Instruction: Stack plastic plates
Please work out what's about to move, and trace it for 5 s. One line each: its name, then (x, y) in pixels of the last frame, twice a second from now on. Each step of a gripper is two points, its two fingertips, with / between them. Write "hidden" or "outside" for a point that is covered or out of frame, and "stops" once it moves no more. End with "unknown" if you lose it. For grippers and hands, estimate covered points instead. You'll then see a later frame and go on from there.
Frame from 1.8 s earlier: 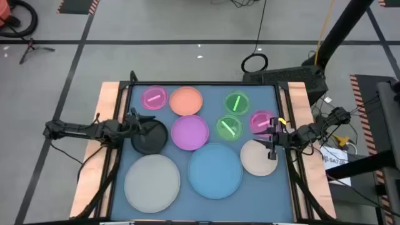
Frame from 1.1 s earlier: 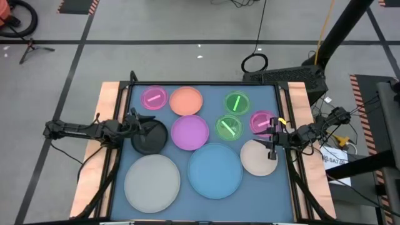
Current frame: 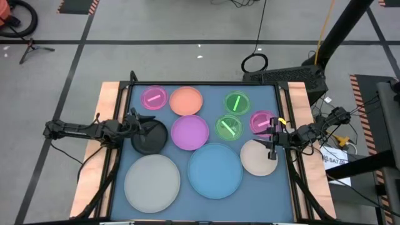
robot's left gripper: (156, 118)/(158, 124) (156, 118)/(158, 124) (156, 118)/(158, 124) (156, 117)/(158, 124) (155, 116)/(157, 123) (149, 109)/(150, 115) (144, 105)/(144, 110) (144, 106)/(145, 111) (142, 103)/(143, 109) stops
robot's right gripper: (253, 140)/(253, 135) (253, 140)/(253, 135) (253, 140)/(253, 135) (253, 139)/(254, 134) (255, 139)/(254, 135) (244, 138)/(244, 134) (216, 136)/(217, 132) (185, 147)/(186, 143) (171, 154)/(172, 150) (169, 153)/(170, 149) (163, 160)/(165, 156)

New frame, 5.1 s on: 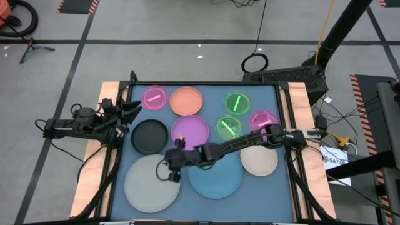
robot's right gripper: (164, 163)/(165, 159) (169, 162)/(170, 157) (168, 163)/(171, 155) (169, 163)/(171, 156) (169, 162)/(172, 154) (169, 163)/(172, 156) (170, 164)/(172, 156) (172, 165)/(175, 157) (214, 198)/(213, 189) (222, 206)/(222, 196) (220, 199)/(220, 191)

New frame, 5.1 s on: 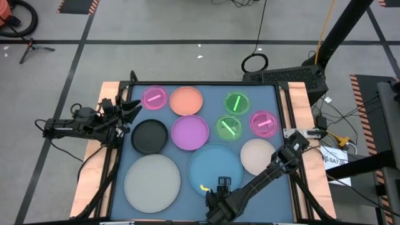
large blue plate: (215, 171) (207, 171) (199, 171) (191, 172) (169, 175) (164, 177) (152, 183) stops
cream plate: (259, 157) (261, 157) (264, 157) stops
robot's left gripper: (141, 101)/(142, 107) (141, 101)/(142, 107) (141, 101)/(142, 107) (141, 101)/(142, 107) (141, 101)/(142, 107) (141, 101)/(142, 107) (141, 102)/(143, 107) (141, 102)/(143, 107) (144, 107)/(144, 113) (157, 116)/(157, 121) (172, 125)/(172, 130)
robot's right gripper: (219, 198)/(220, 191) (221, 197)/(221, 197) (217, 198)/(217, 198) (196, 197)/(196, 197) (181, 199)/(181, 199) (178, 199)/(177, 197) (174, 196)/(173, 193) (185, 174)/(184, 173) (200, 166)/(200, 166) (213, 154)/(213, 154) (237, 142)/(237, 142)

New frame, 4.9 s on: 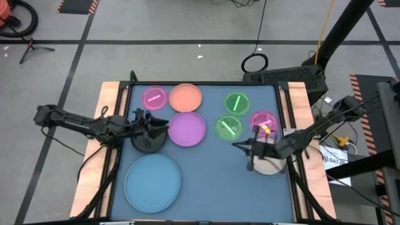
purple plate: (187, 129) (187, 129) (187, 129) (187, 129) (187, 129) (188, 129) (190, 130) (189, 133) (165, 155) (149, 171) (148, 176)
robot's left gripper: (169, 122)/(169, 128) (181, 133)/(182, 138) (190, 142)/(193, 149) (197, 144)/(198, 151) (194, 141)/(196, 147) (194, 141)/(196, 145) (196, 144)/(197, 145) (194, 152)/(194, 152) (170, 178)/(170, 179) (154, 194)/(154, 194) (153, 193)/(153, 195)
robot's right gripper: (233, 143)/(233, 142) (247, 137)/(247, 137) (251, 133)/(251, 133) stops

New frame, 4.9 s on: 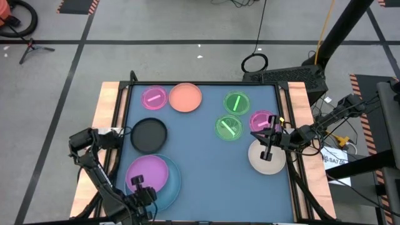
robot's left gripper: (153, 193)/(153, 194) (153, 192)/(154, 194) (154, 191)/(154, 193) (152, 193)/(152, 195) (150, 194)/(150, 196) (148, 195)/(149, 196) (148, 191)/(149, 198) (157, 173)/(158, 179) (168, 149)/(168, 155) (166, 135)/(167, 141) (162, 129)/(167, 133)

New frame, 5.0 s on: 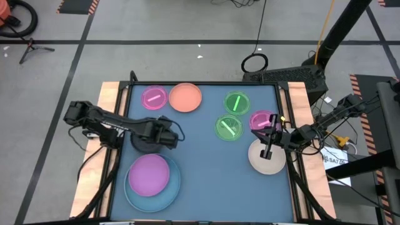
black plate: (149, 135) (149, 135) (149, 135) (151, 133) (152, 126) (160, 143) (144, 166) (141, 171) (146, 175) stops
robot's left gripper: (162, 129)/(167, 133) (165, 135)/(169, 138) (166, 136)/(170, 140) (167, 137)/(169, 138) (164, 139)/(164, 140) (164, 161)/(164, 161) (142, 189)/(142, 189) (141, 193)/(141, 193) (142, 191)/(142, 194) (149, 186)/(149, 189) (156, 165)/(156, 168)

